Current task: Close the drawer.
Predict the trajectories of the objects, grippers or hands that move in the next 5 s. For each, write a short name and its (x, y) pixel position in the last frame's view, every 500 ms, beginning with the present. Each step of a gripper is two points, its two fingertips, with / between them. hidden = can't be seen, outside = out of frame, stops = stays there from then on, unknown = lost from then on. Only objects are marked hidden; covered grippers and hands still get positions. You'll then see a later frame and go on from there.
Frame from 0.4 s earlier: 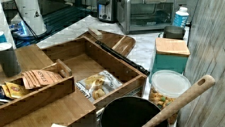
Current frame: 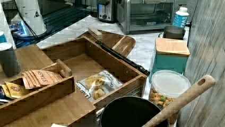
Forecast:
wooden drawer with black handle: (91, 72) (91, 72) (91, 72) (91, 72) (91, 72) (91, 72) (91, 72) (79, 77) (67, 83) (56, 89) (45, 94)
black robot gripper: outside outside outside (128, 48)/(130, 49) (129, 51)/(131, 52) (130, 54)/(132, 55) (131, 57)/(133, 58) (117, 63)/(120, 64) (104, 69)/(107, 70) (93, 74)/(96, 75) (83, 79)/(86, 81)

